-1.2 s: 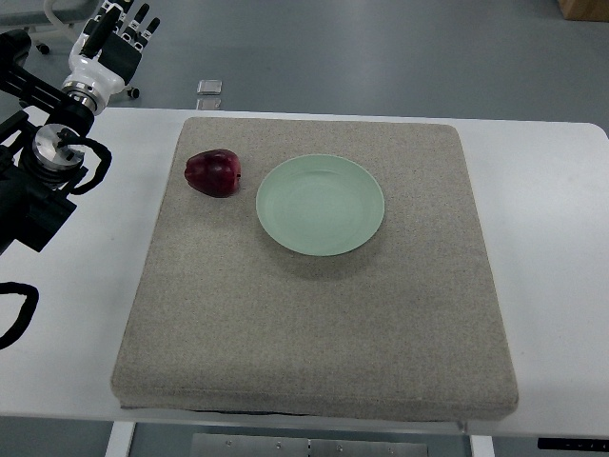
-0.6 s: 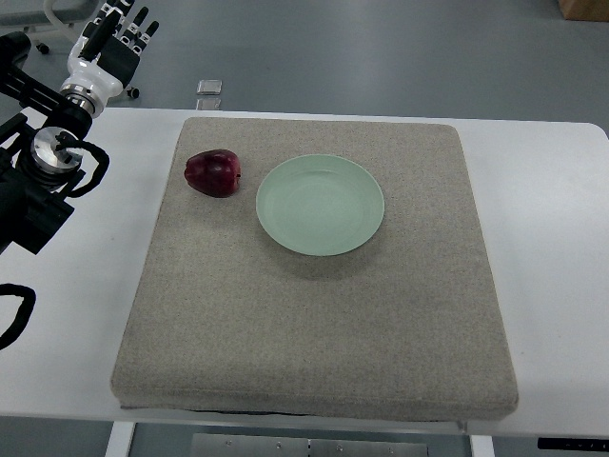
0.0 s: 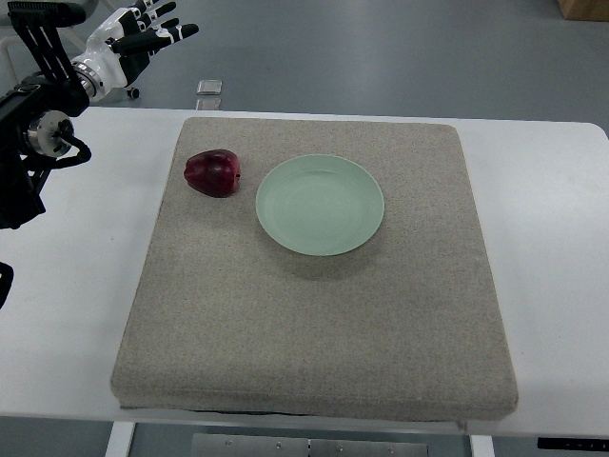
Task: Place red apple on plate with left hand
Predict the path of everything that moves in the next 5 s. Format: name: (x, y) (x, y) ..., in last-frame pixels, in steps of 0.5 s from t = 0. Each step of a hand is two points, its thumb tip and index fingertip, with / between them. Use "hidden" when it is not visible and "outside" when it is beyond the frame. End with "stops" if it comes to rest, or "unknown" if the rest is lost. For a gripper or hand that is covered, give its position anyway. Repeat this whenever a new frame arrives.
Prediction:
red apple: (213, 173) (213, 173) (213, 173) (213, 173) (213, 173) (213, 173) (213, 173) (213, 173) (213, 173) (214, 171) (241, 152)
black and white robot hand: (197, 29)/(160, 0) (204, 84)/(196, 43) (210, 140)/(232, 86) (212, 178)/(253, 117) (208, 189)/(250, 131) (205, 197)/(248, 142) (208, 194)/(250, 138) (208, 198)/(249, 142) (213, 199)/(249, 151) (216, 196)/(245, 157) (241, 178)/(273, 138)

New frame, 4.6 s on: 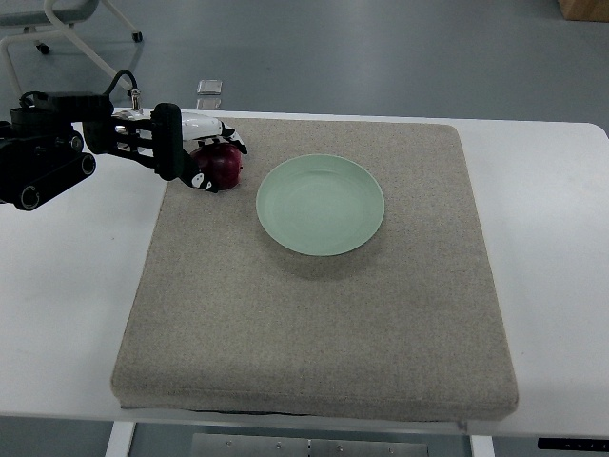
red apple: (215, 167) (250, 147) (289, 168) (319, 188) (324, 189) (329, 195) stops
black and white robot hand: (217, 191)/(246, 153) (250, 174)/(282, 133) (287, 194)/(322, 156) (315, 212)/(351, 175) (313, 213)/(359, 164) (308, 208)/(357, 152) (292, 156)/(322, 89) (278, 102)/(275, 30) (256, 72)/(226, 33) (239, 58)/(207, 35) (222, 50)/(194, 31)

